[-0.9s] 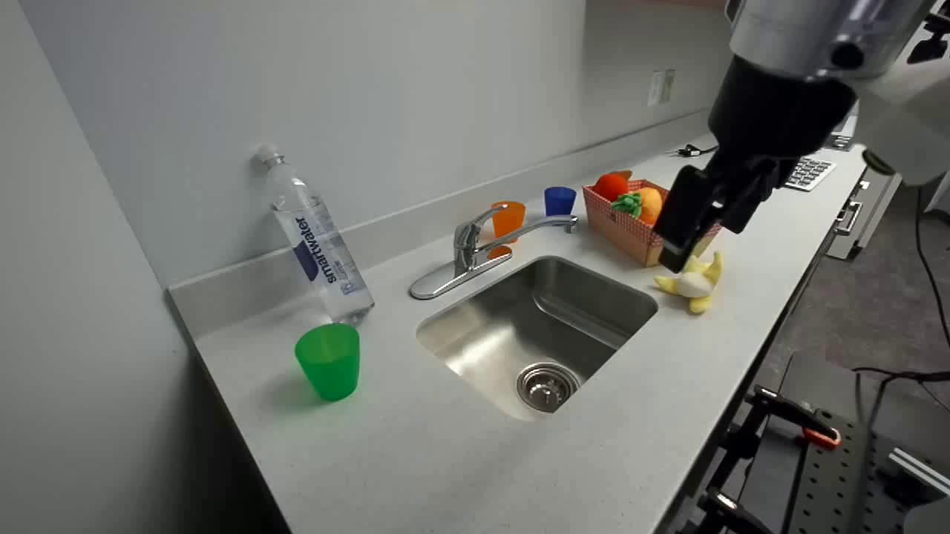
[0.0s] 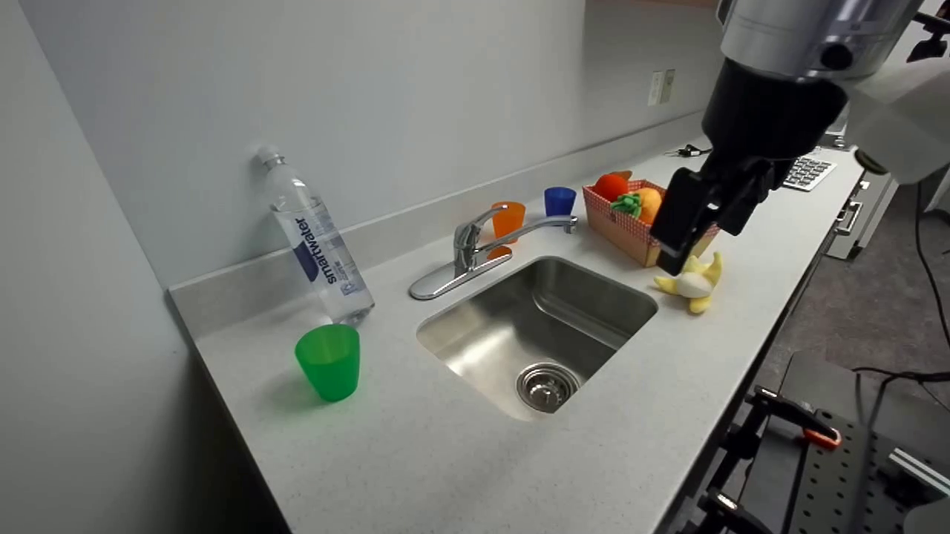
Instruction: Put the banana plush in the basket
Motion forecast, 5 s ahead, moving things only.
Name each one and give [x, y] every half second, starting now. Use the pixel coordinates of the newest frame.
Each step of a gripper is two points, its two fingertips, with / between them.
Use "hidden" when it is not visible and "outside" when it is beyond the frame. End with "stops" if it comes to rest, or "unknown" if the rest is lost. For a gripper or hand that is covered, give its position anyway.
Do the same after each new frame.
gripper: [727, 229]/[671, 265] [727, 227]/[661, 254] [736, 225]/[665, 240] [727, 221]/[660, 223] [741, 229]/[676, 224] [770, 242]/[706, 238] [778, 250]/[715, 247] [762, 236]/[703, 234] [745, 252]/[689, 252] [733, 281]/[684, 282] [706, 287]/[687, 288]

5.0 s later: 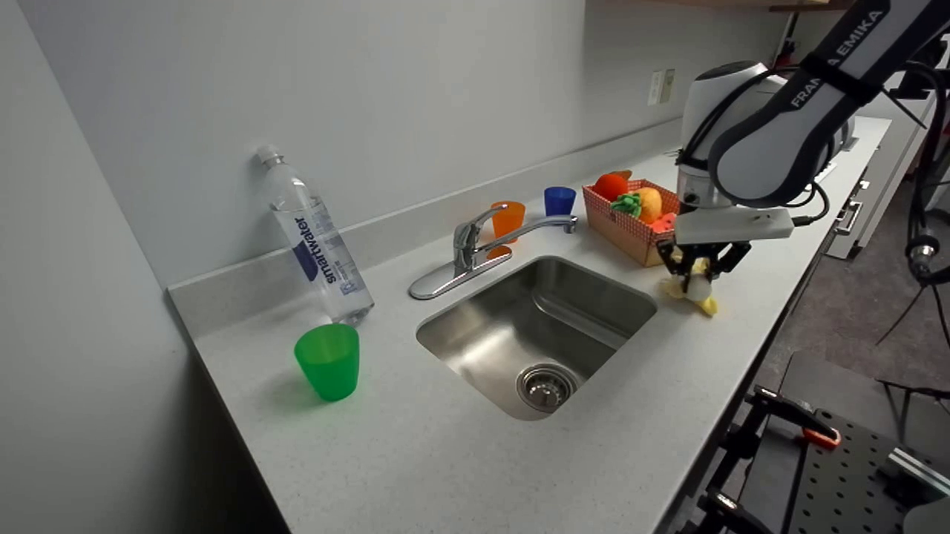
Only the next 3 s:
yellow banana plush: [693, 286] [676, 244] [676, 200] [684, 186] [681, 181] [675, 177] [671, 175]
gripper: [706, 287]/[687, 288] [680, 247]/[674, 247] [682, 201]/[675, 201] [690, 185]/[684, 184] [697, 187]/[691, 187] [686, 177]/[681, 177] [678, 179]/[667, 179]

